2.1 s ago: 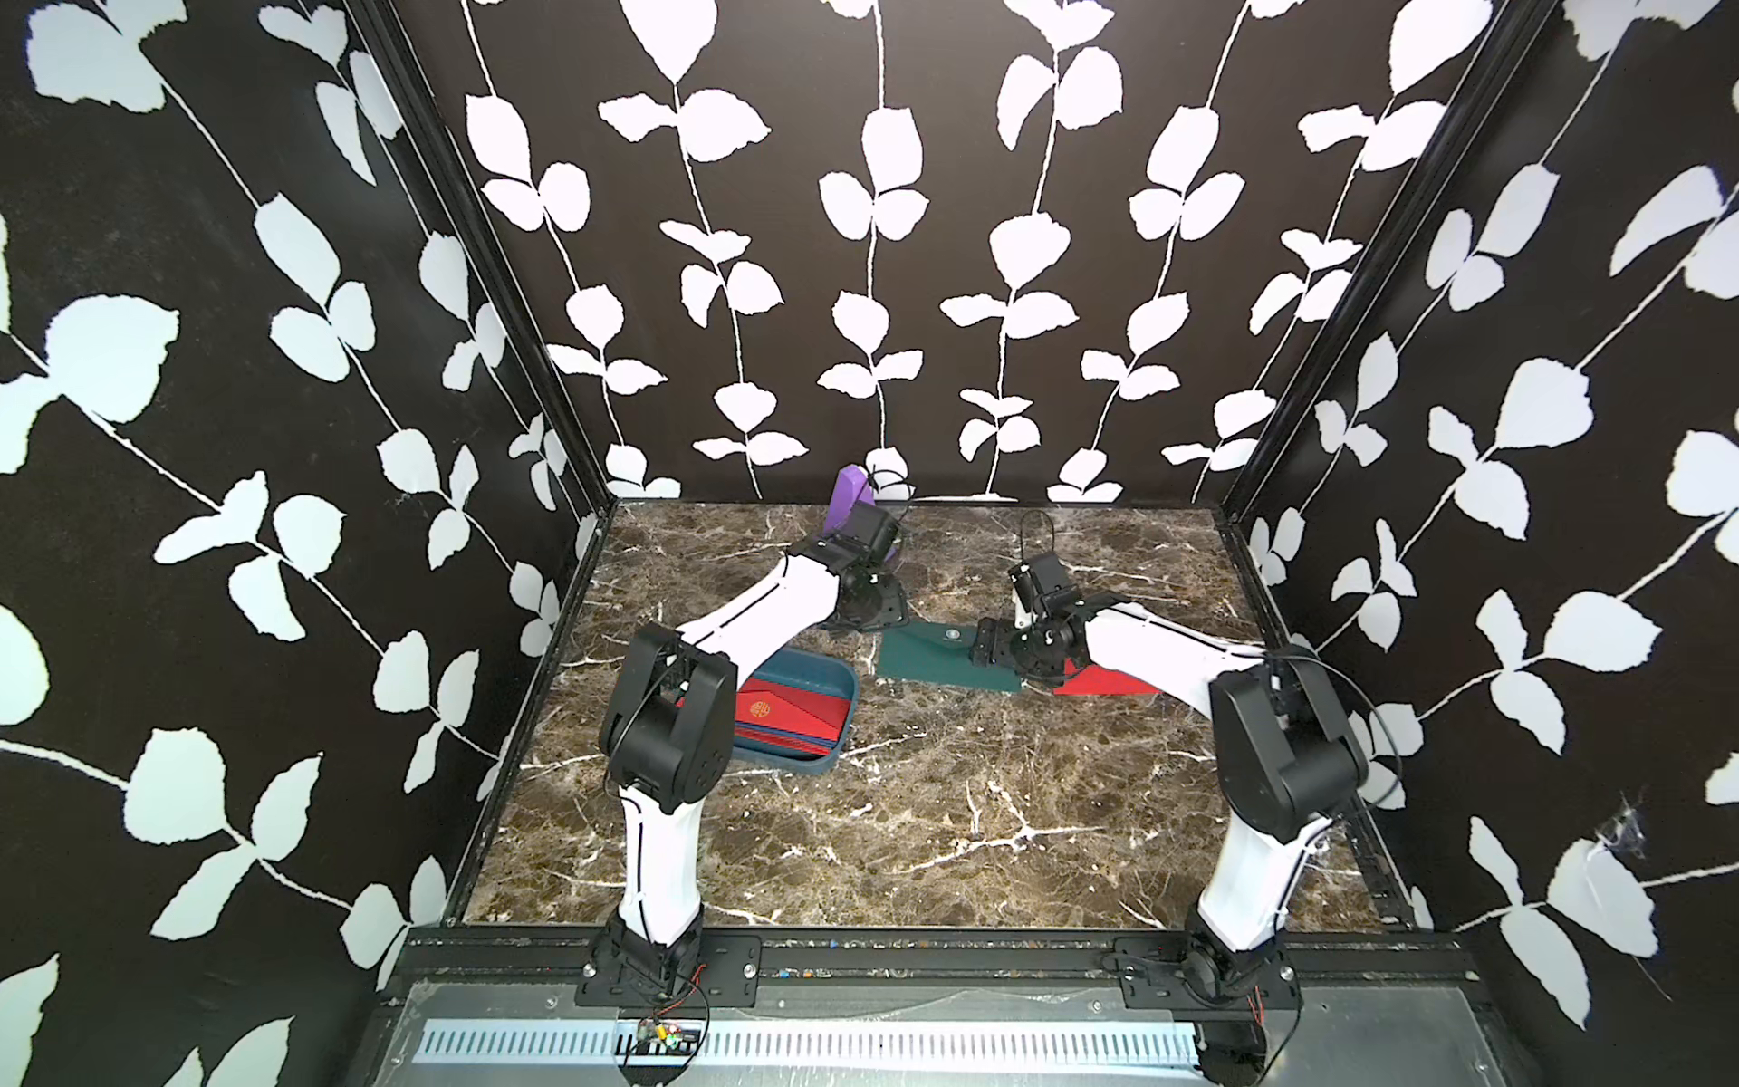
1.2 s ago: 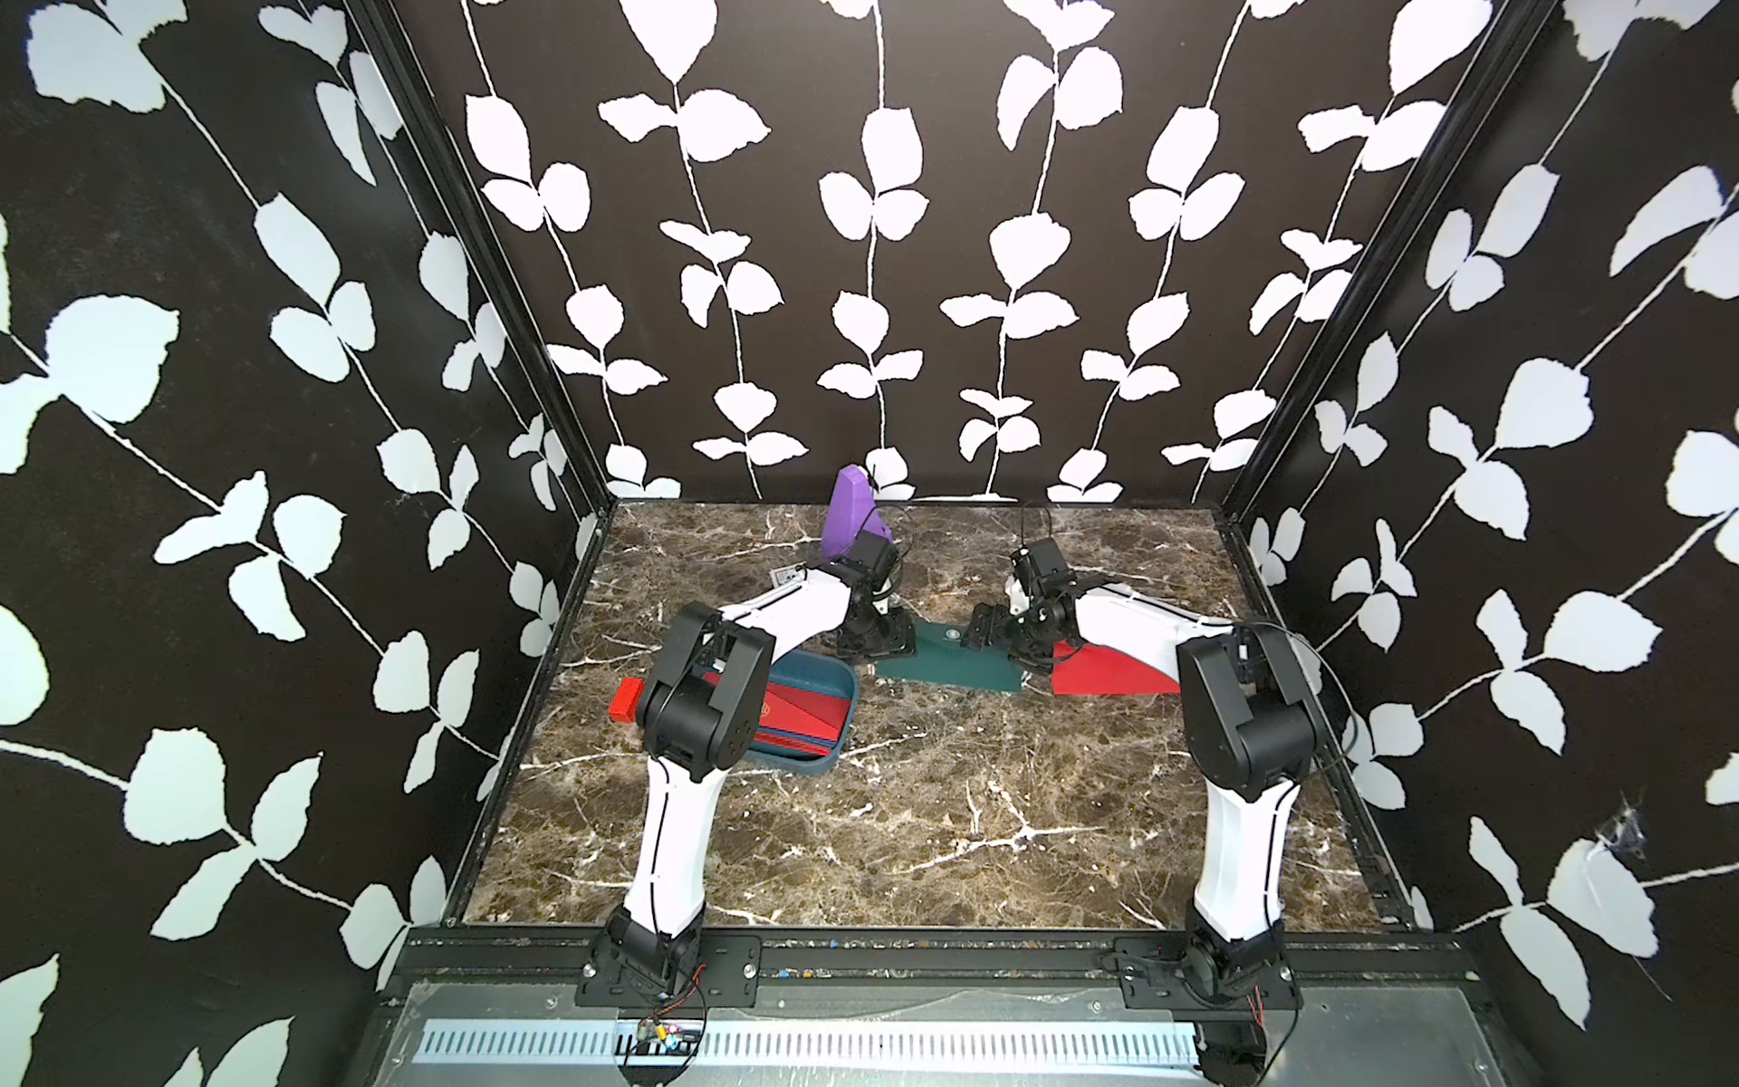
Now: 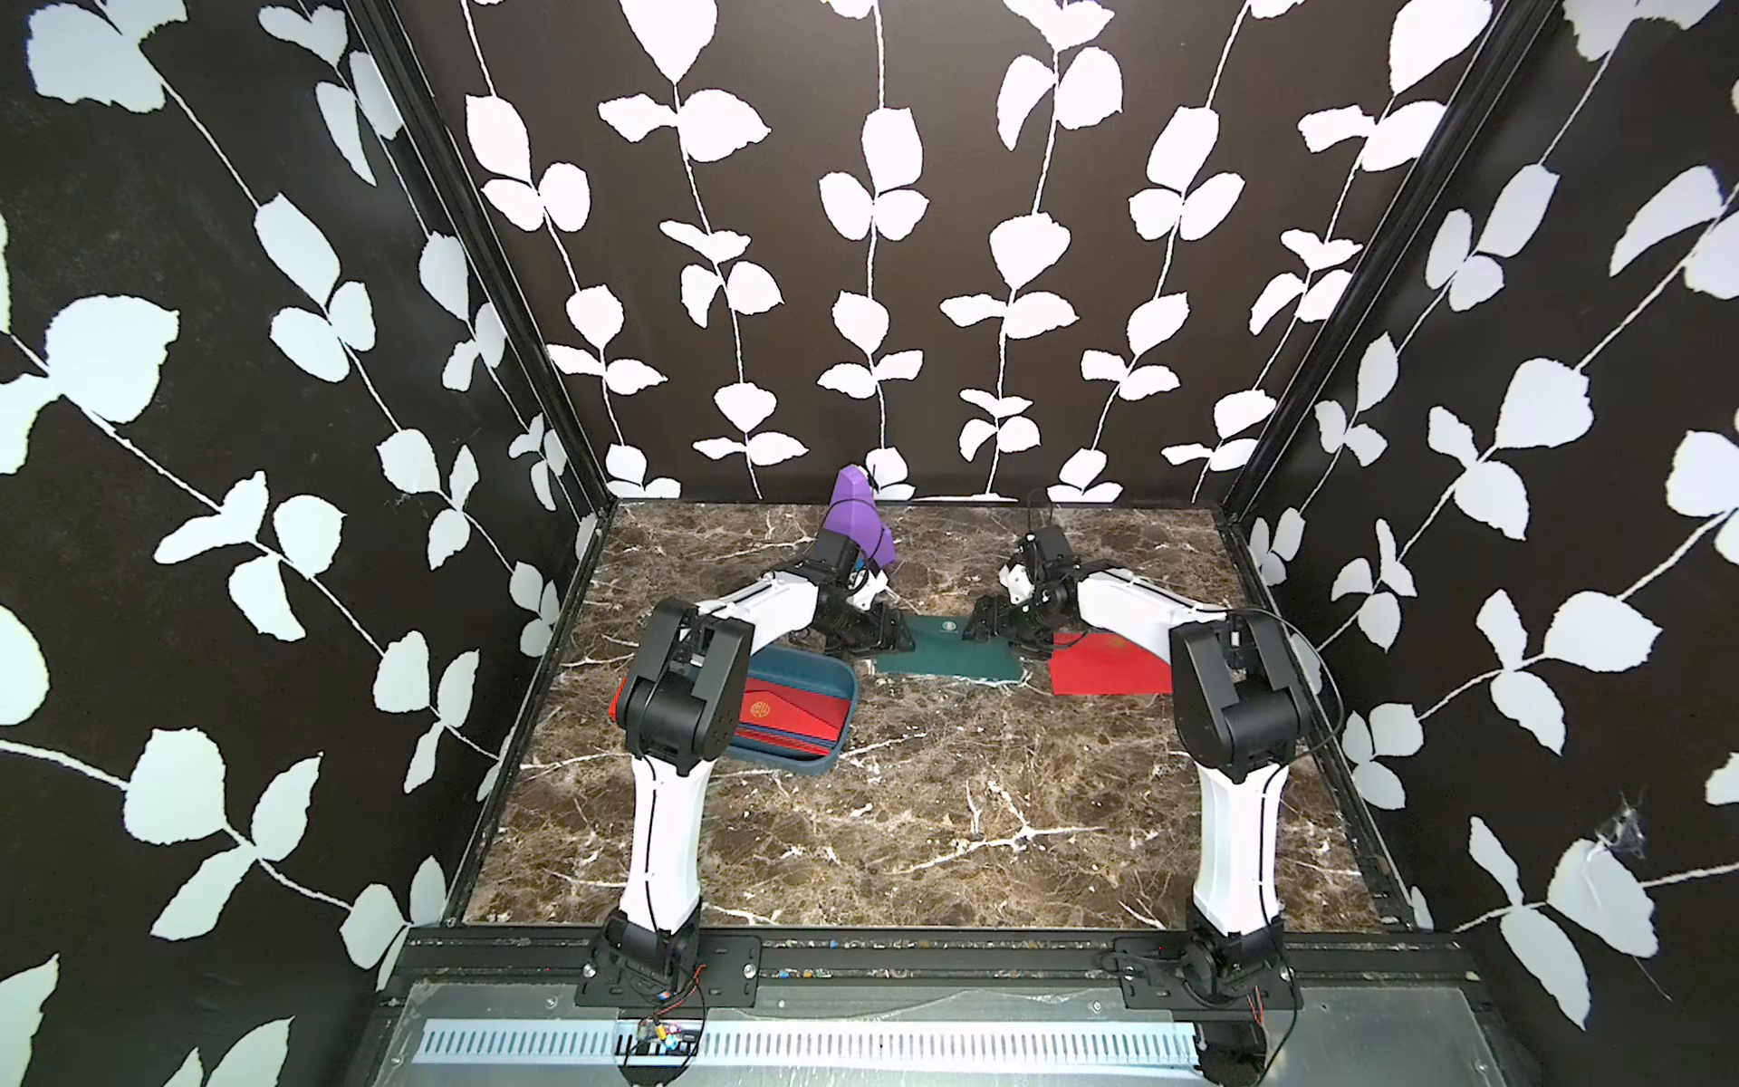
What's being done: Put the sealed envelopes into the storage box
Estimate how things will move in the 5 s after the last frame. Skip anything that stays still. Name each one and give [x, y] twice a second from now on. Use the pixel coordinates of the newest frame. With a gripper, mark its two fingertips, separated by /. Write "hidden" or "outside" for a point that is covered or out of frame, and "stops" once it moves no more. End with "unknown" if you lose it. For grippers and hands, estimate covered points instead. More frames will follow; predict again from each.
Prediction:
dark green envelope: [948, 647] [947, 645] [944, 644] [943, 644] [943, 642] [943, 636] [940, 633] [940, 633] [938, 633] [943, 639] [986, 647]

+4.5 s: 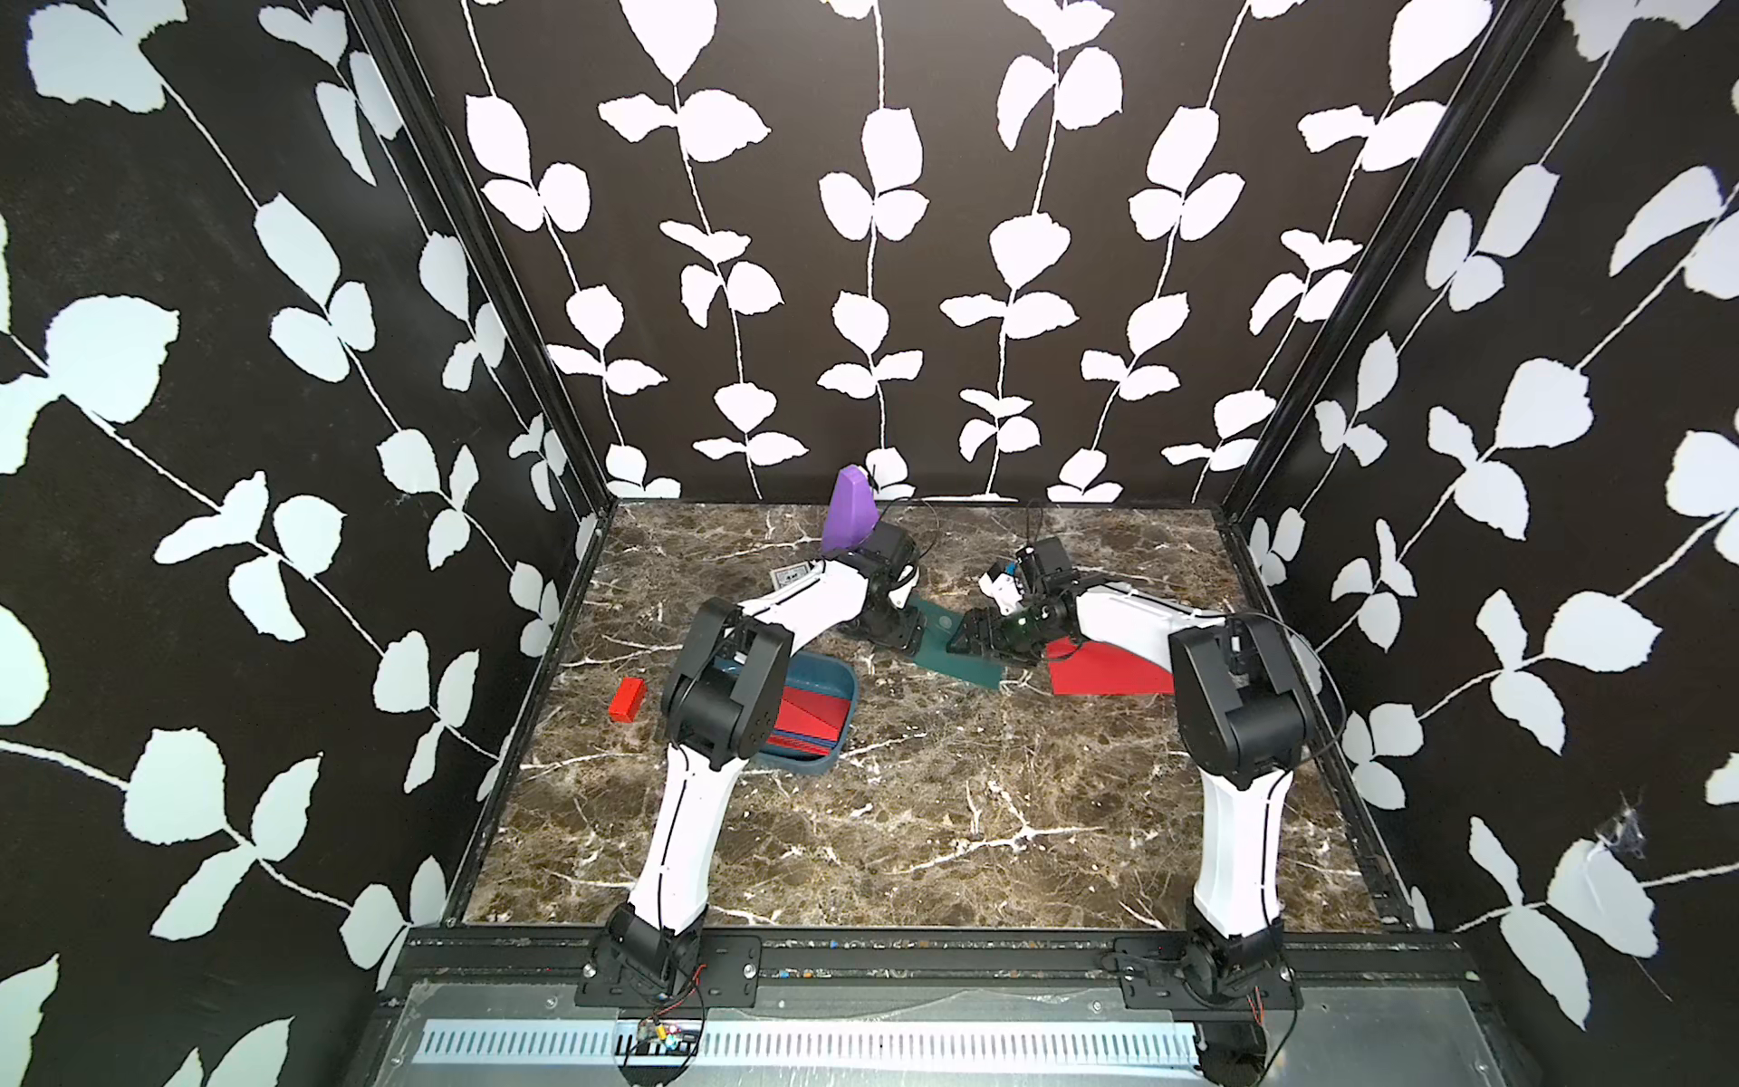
dark green envelope: [943, 639] [986, 647] [986, 647] [975, 670] [1000, 748] [1010, 768] stops
left gripper: [916, 649]/[921, 628] [916, 652]/[921, 633] [891, 639]/[894, 617] [886, 629]/[887, 613] [915, 689]/[904, 689] [960, 736]/[955, 721] [985, 758]/[985, 739] [989, 769]/[992, 747] [973, 769]/[978, 750] [959, 771]/[962, 750] [976, 770]/[977, 746]
right gripper: [945, 649]/[954, 633] [956, 636]/[965, 620] [967, 630]/[973, 614] [939, 670]/[944, 654] [960, 748]/[966, 729] [1032, 748]/[1037, 727] [1042, 760]/[1050, 740] [1035, 758]/[1043, 739] stops

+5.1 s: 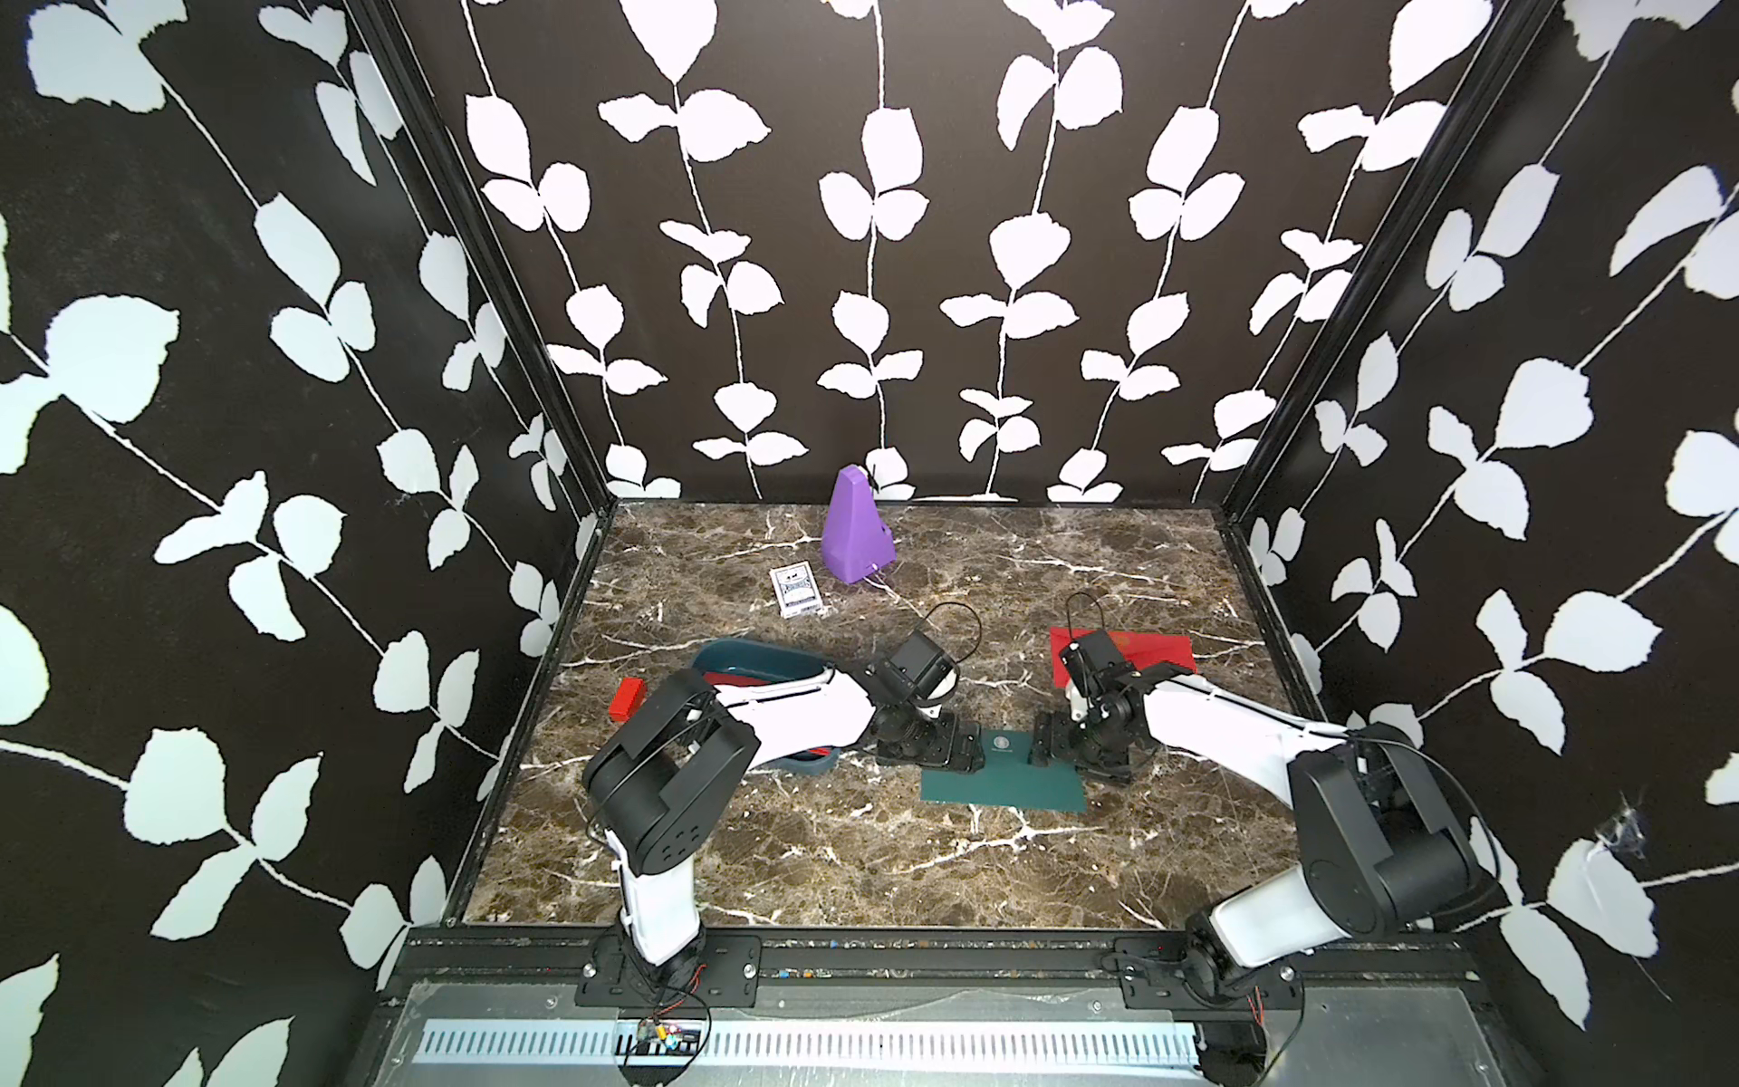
dark green envelope: [1005, 769] [1008, 758] [998, 749] [979, 741] [960, 733] [954, 748] [949, 753] [955, 759] [962, 763] [974, 773] [987, 782]
left gripper: [981, 769]/[981, 745] [992, 764]/[989, 739] [987, 764]/[988, 739] [970, 773]/[977, 747] [952, 781]/[967, 754] [944, 794]/[962, 766] [939, 796]/[958, 769] [937, 794]/[954, 765] [947, 734]/[965, 706] [930, 704]/[947, 680] [922, 718]/[937, 700]
right gripper: [1030, 764]/[1035, 739] [1033, 758]/[1035, 734] [1022, 748]/[1024, 726] [1017, 735]/[1017, 715] [1012, 723]/[1010, 703] [987, 729]/[984, 712] [970, 729]/[965, 713] [969, 733]/[964, 719] [988, 739]/[985, 729] [997, 752]/[995, 744] [1001, 761]/[998, 752]

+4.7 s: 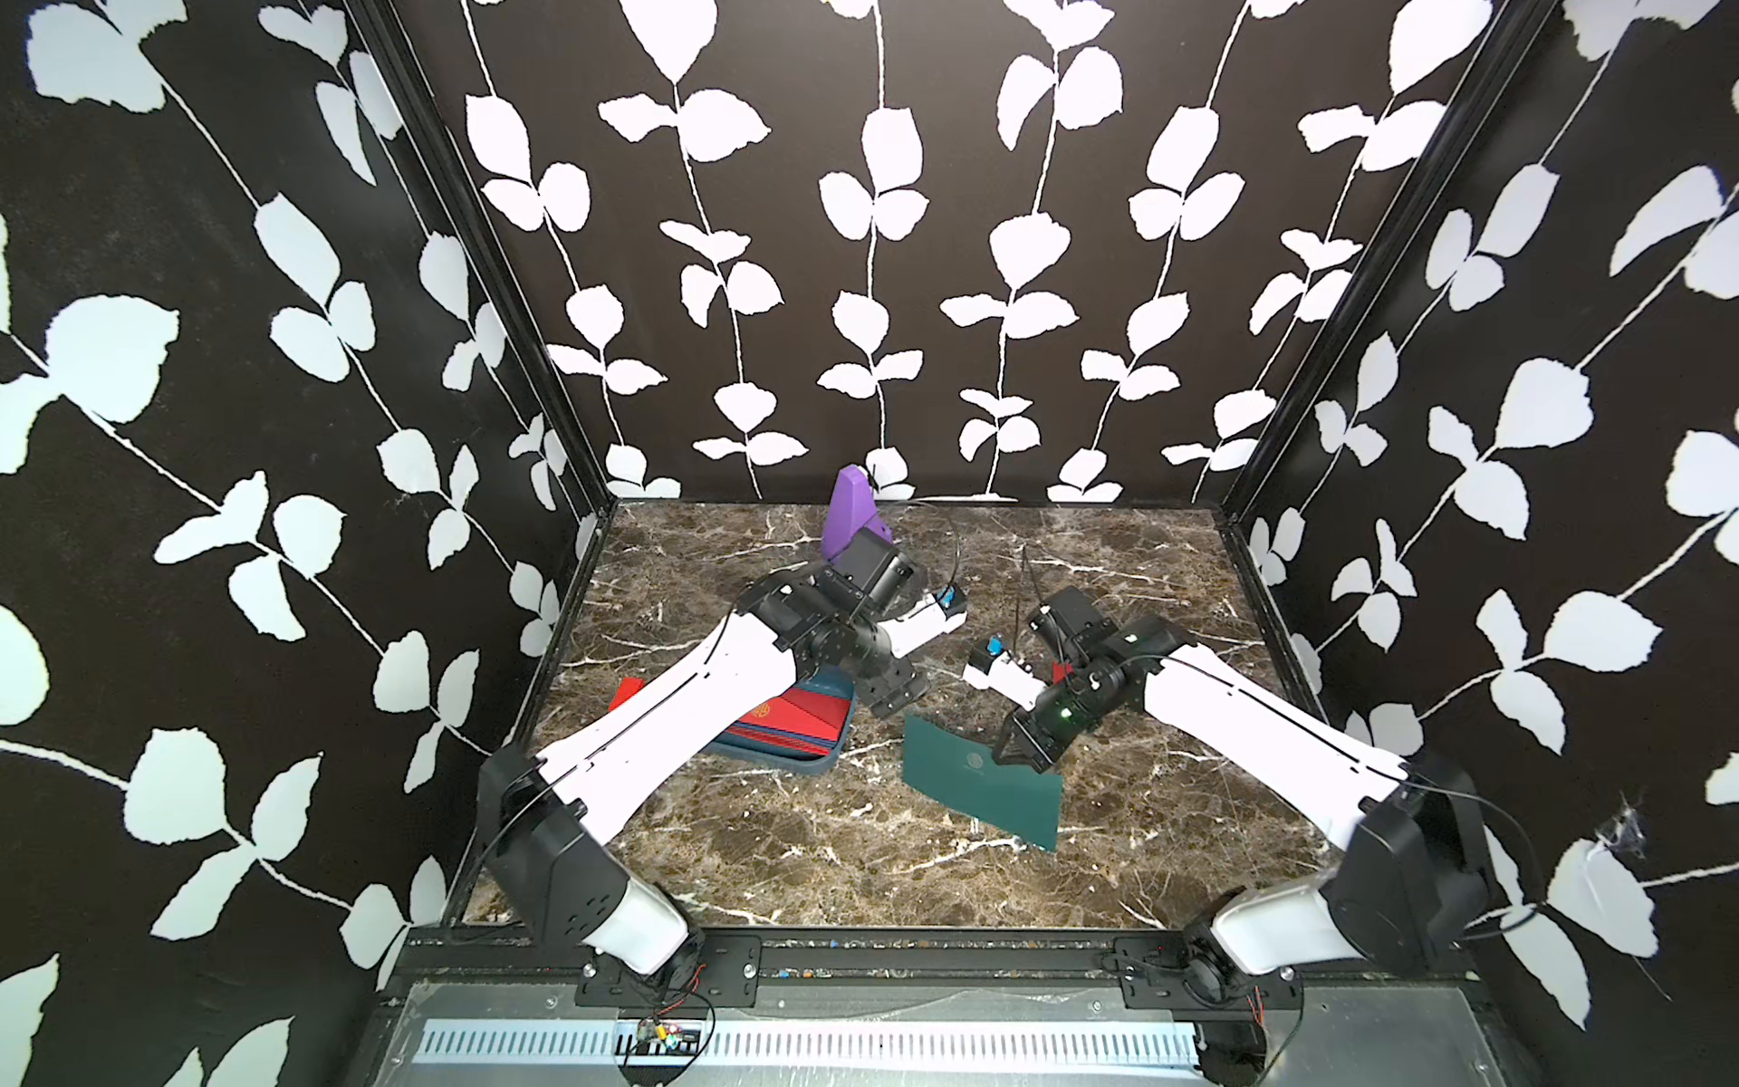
dark green envelope: [981, 780] [992, 784] [983, 769] [972, 758] [962, 747] [950, 729] [895, 660] [761, 689] stops
left gripper: [916, 704]/[932, 682] [927, 731]/[941, 716] [918, 740]/[925, 724] [916, 738]/[921, 726] [916, 730]/[920, 722] [910, 719]/[913, 714] [865, 670]/[868, 662] [759, 692]/[761, 684] [745, 695]/[748, 687] stops
right gripper: [997, 758]/[995, 750] [1004, 763]/[1001, 755] [999, 749]/[996, 741] [991, 737]/[988, 727] [988, 723]/[984, 709] [990, 703]/[983, 686] [1034, 651]/[1018, 632] [1015, 643]/[998, 619] [983, 668]/[962, 643] [969, 681]/[947, 657] [973, 680]/[951, 656]

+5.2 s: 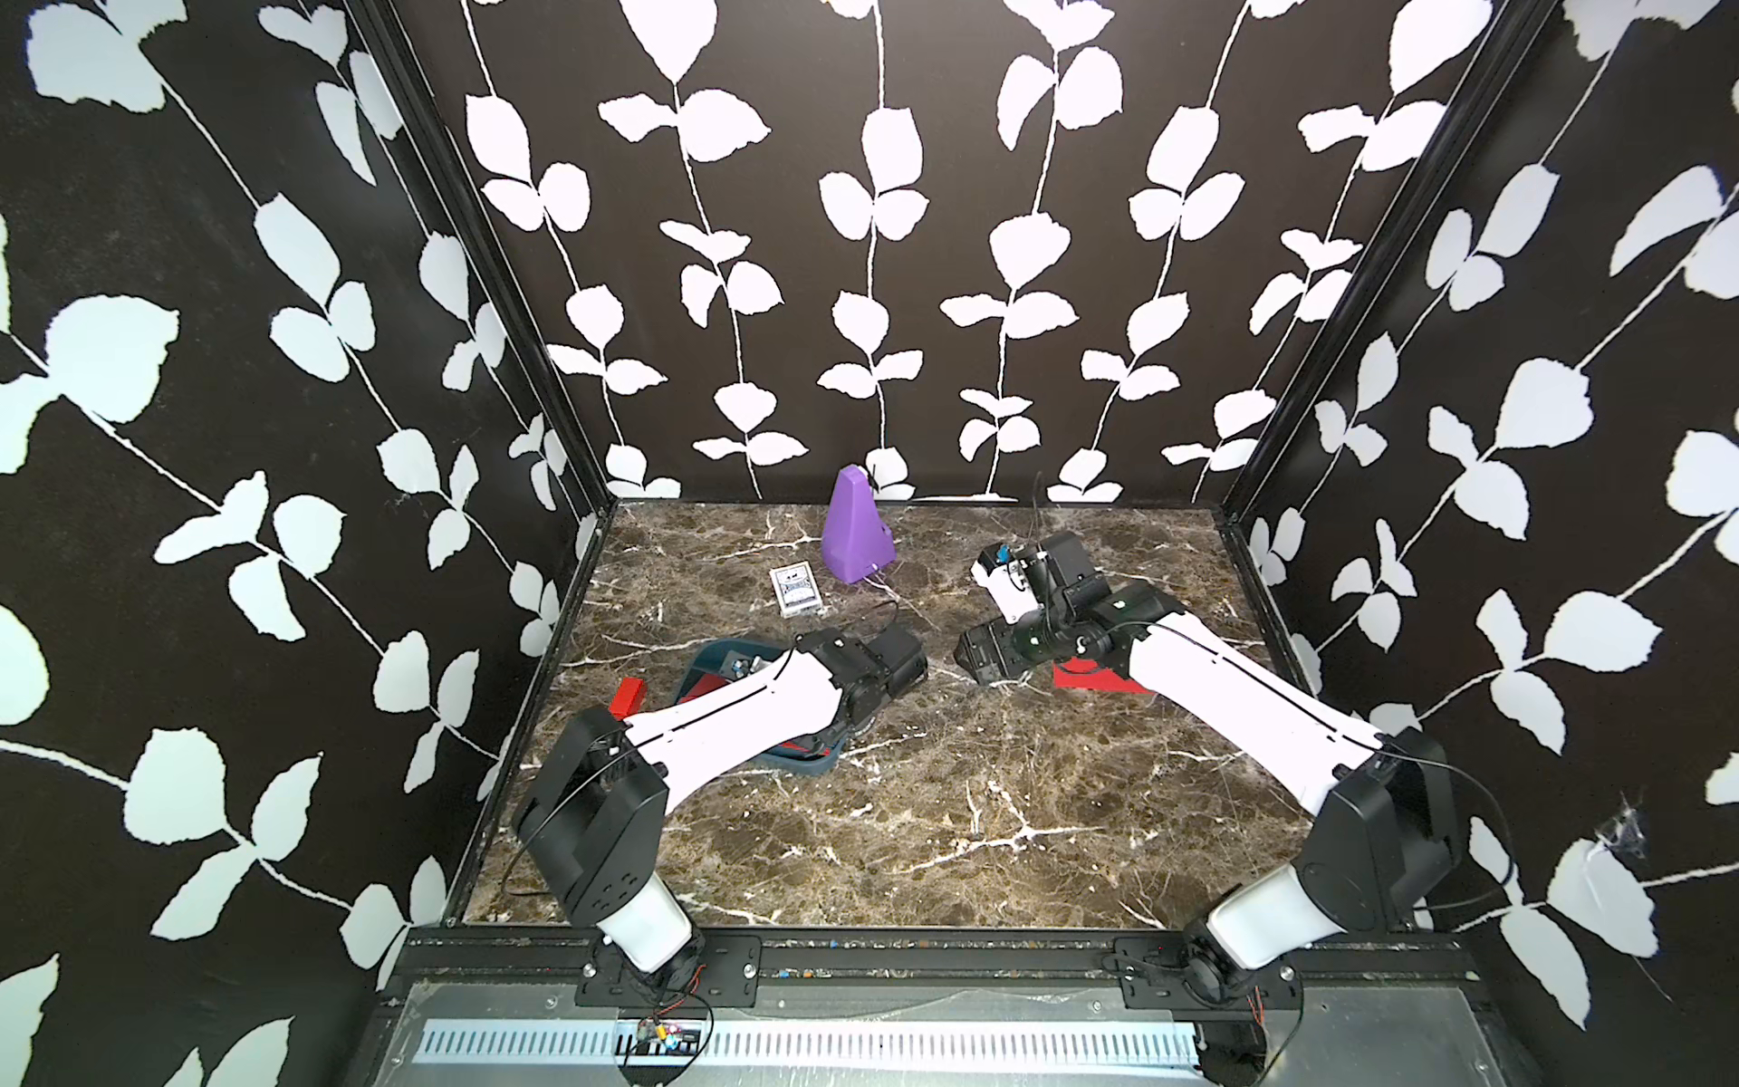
left gripper: [750, 707]/[753, 698] [748, 707]/[751, 698] [750, 710]/[753, 694] [766, 710]/[772, 685] [789, 724]/[807, 701] [807, 728]/[821, 713] [807, 736]/[821, 723] [805, 743]/[818, 730] [800, 729]/[816, 718] [777, 734]/[796, 726] [789, 739]/[806, 730]
right gripper: [975, 679]/[954, 655] [977, 677]/[956, 653] [980, 675]/[958, 651] [974, 665]/[958, 638] [967, 663]/[953, 635] [965, 661]/[951, 633] [965, 663]/[951, 636] [962, 663]/[949, 636] [962, 663]/[948, 636] [962, 661]/[948, 634] [960, 643]/[948, 618]

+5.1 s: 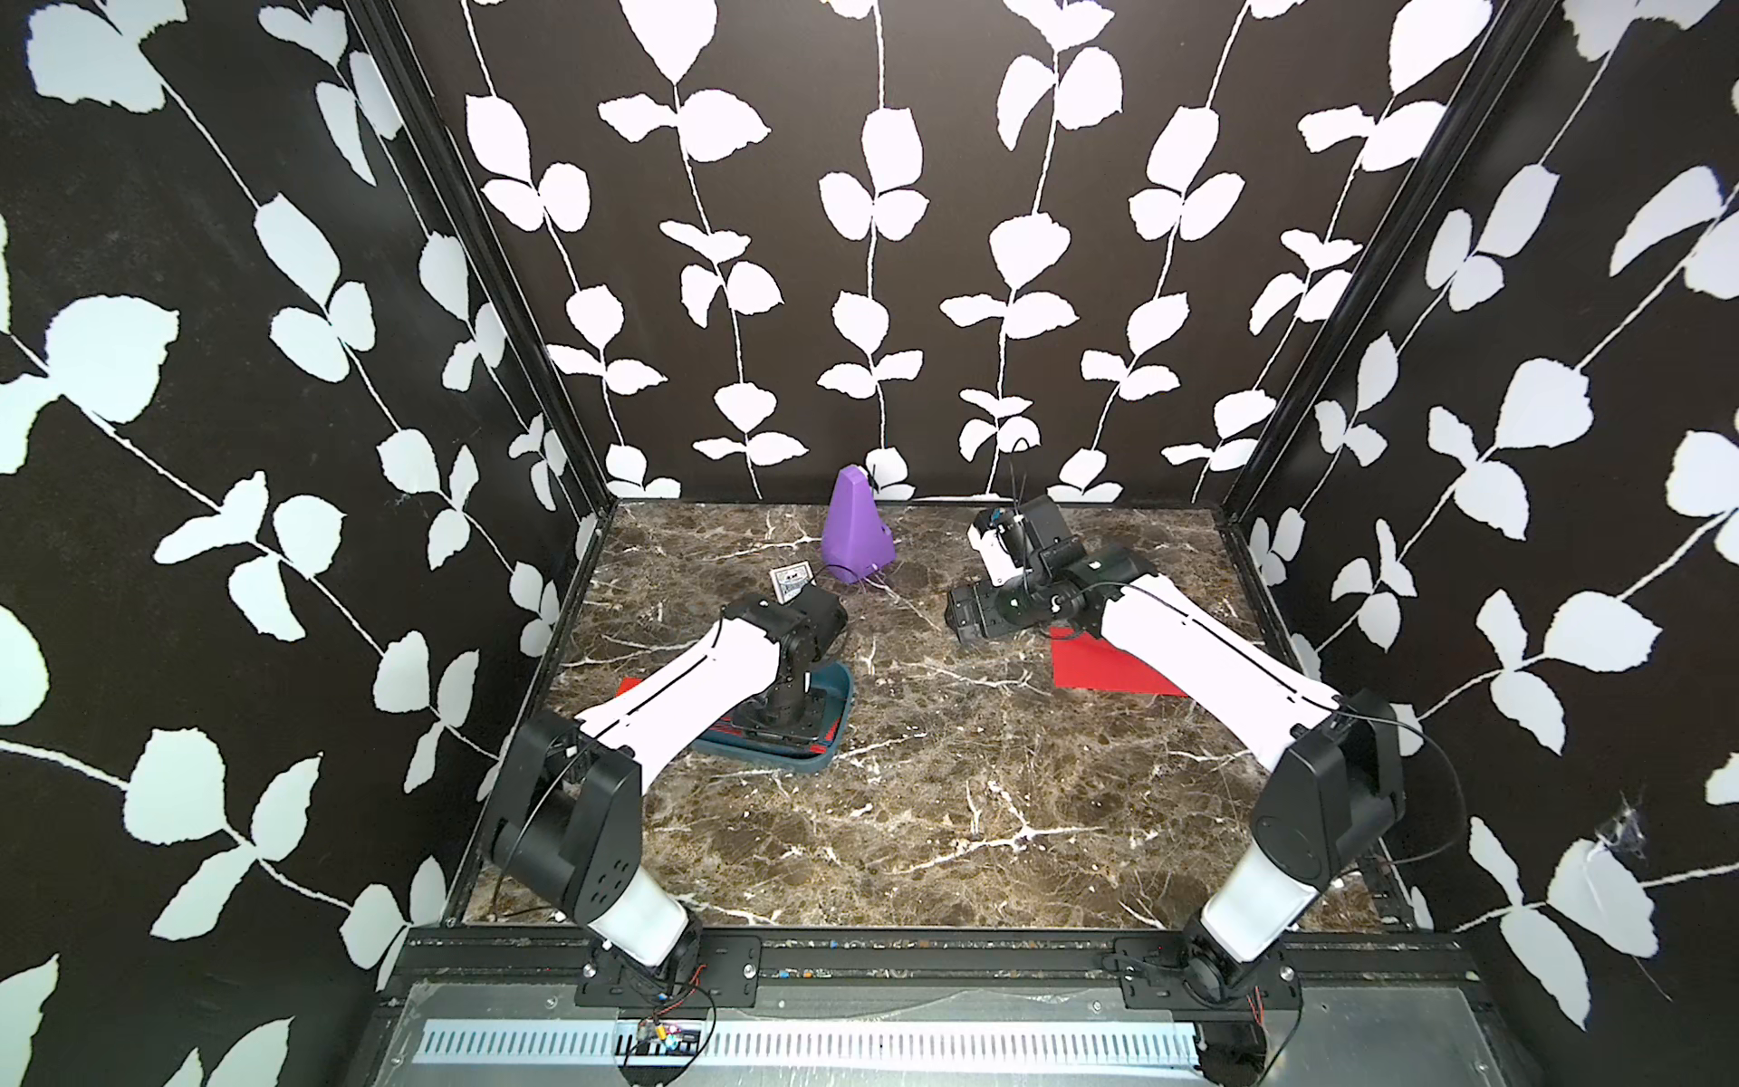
red envelope: [1122, 660] [1122, 660] [1122, 660] [1122, 660] [1125, 655] [1125, 655] [1105, 659] [1030, 704] [1027, 720] stops
left gripper: [793, 739]/[810, 731] [804, 731]/[821, 723] [804, 693]/[826, 690] [859, 709]/[880, 709] [875, 715]/[897, 715] [878, 715]/[899, 715] [887, 703]/[911, 703] [918, 677]/[943, 677] [937, 693]/[956, 690] [959, 716]/[967, 705] [975, 734]/[975, 717]
right gripper: [959, 639]/[948, 614] [959, 639]/[948, 614] [1003, 622]/[1003, 598] [1081, 639]/[1087, 622] [1087, 636]/[1090, 617] [1098, 609]/[1100, 587] [1080, 636]/[1081, 616] [1005, 690]/[1005, 671] [1022, 669]/[1019, 647] [1040, 675]/[1042, 654] [1054, 679]/[1060, 660]

